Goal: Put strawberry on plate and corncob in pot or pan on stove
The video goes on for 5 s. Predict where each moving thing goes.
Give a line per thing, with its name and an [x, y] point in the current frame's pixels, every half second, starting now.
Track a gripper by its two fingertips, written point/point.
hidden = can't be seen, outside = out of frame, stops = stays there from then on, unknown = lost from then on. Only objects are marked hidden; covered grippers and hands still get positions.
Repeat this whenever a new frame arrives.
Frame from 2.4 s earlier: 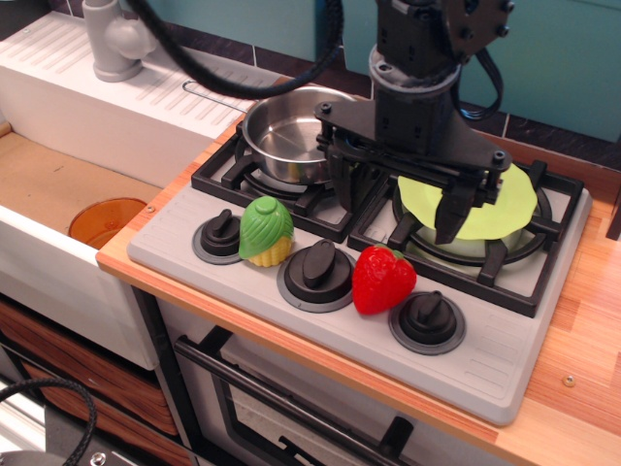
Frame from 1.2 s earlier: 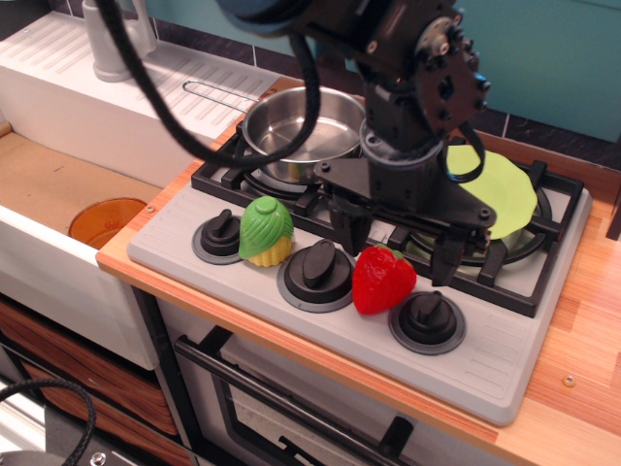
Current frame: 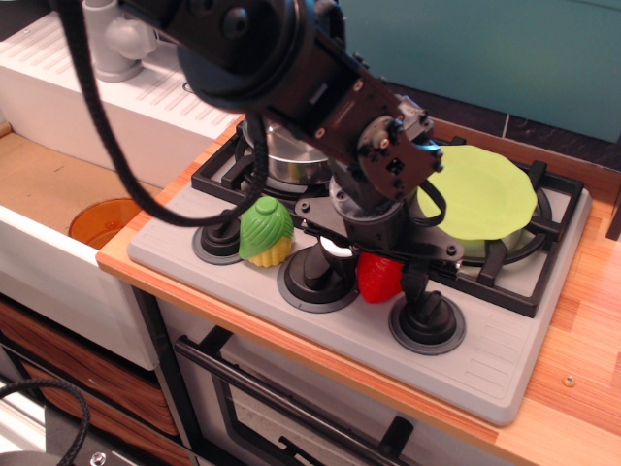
red toy strawberry: [380, 269] [380, 266] [386, 238] [423, 190] [446, 176] [466, 171] [469, 197] [471, 198] [480, 200] stops
black robot gripper: [344, 278]/[412, 302] [342, 273]/[410, 300] [344, 247]/[418, 273] [378, 200]/[455, 223] [402, 186]/[478, 207] [424, 182]/[497, 200] [418, 194]/[502, 218] [400, 190]/[487, 217] [355, 143]/[439, 171] [349, 119]/[435, 147] [279, 104]/[362, 140]

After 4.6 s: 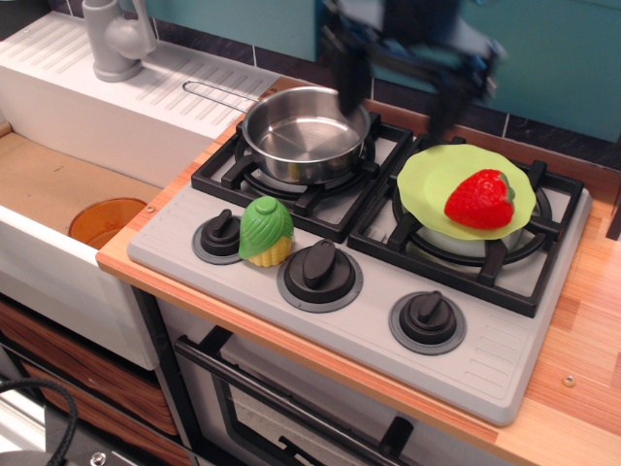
green and yellow toy corncob: [266, 232] [266, 232] [266, 232] [266, 232] [269, 229] [273, 225] [278, 221] [301, 153] [315, 104] [321, 116] [317, 136]
black robot gripper: [347, 115]/[435, 142] [276, 112]/[357, 148] [256, 155]/[331, 189] [238, 184]/[309, 216] [238, 201]/[304, 228] [242, 216]/[303, 239] [246, 231]/[302, 249] [267, 160]/[325, 179] [281, 112]/[338, 130] [287, 129]/[347, 148] [289, 150]/[359, 172]

